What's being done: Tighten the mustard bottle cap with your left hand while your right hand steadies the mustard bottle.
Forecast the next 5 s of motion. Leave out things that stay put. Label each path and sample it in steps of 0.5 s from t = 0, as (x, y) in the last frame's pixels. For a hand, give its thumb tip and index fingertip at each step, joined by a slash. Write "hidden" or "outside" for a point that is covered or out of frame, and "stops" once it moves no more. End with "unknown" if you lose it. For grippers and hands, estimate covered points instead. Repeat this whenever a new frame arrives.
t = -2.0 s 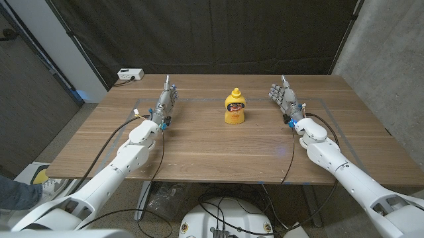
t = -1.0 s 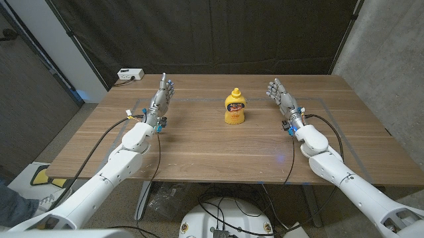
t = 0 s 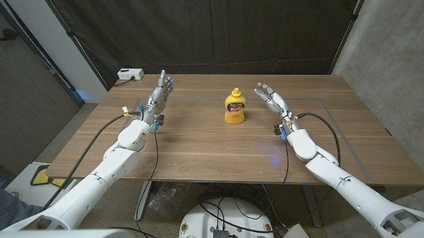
left robot hand: (163, 70)/(169, 78) (164, 69)/(170, 77) (166, 70)/(172, 78) (166, 72)/(173, 80) (168, 73)/(175, 81) (169, 74)/(176, 83) (169, 75)/(177, 83) (169, 75)/(176, 84) (168, 75)/(176, 84) (168, 75)/(176, 83) (175, 73)/(181, 79)
right robot hand: (255, 90)/(258, 84) (247, 97)/(255, 85) (241, 100)/(250, 87) (236, 104)/(244, 91) (233, 107)/(242, 92) (231, 109)/(241, 94) (230, 110)/(240, 95) (229, 110)/(239, 96) (229, 110)/(238, 97) (229, 108)/(238, 97) (228, 105)/(238, 95)

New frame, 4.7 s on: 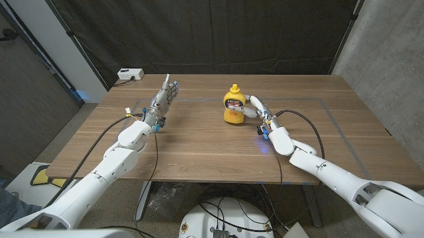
left robot hand: (168, 74)/(176, 83) (179, 72)/(185, 77) (189, 69)/(194, 72) (202, 69)/(206, 71) (212, 71)/(216, 75) (217, 74)/(221, 79) (218, 75)/(222, 81) (219, 77)/(222, 81) stops
right robot hand: (229, 107)/(238, 97) (228, 104)/(238, 94) (227, 102)/(237, 92) stops

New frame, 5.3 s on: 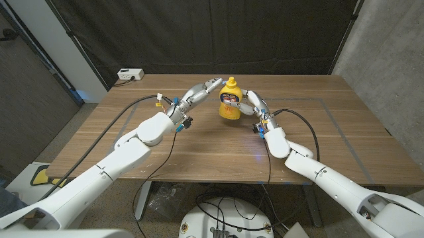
left robot hand: (221, 79)/(225, 82) (225, 79)/(228, 82) (231, 77)/(235, 80) (233, 76)/(237, 81) (229, 77)/(232, 81) (223, 80)/(227, 82) (220, 80)/(224, 81) (220, 80)/(223, 80) (223, 78)/(226, 79) (228, 77)/(231, 77) (234, 74)/(238, 74)

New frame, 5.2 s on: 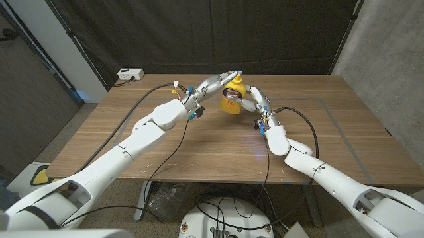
left robot hand: (237, 73)/(240, 73) (232, 74)/(235, 74) (227, 75)/(230, 75) (222, 76)/(225, 76) (223, 77)/(226, 78) (223, 79)/(226, 79) (225, 79)/(228, 79) (231, 76)/(231, 77) stops

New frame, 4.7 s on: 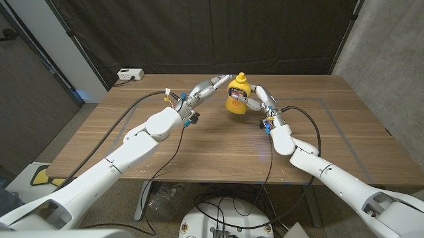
left robot hand: (229, 75)/(231, 76) (231, 77)/(233, 76) (232, 79)/(233, 77) (233, 80)/(234, 77) (234, 81)/(235, 77) (237, 81)/(238, 75) (240, 79)/(241, 75) (244, 78)/(246, 74) (249, 78)/(251, 74) (251, 77)/(252, 74) (235, 75)/(236, 72)

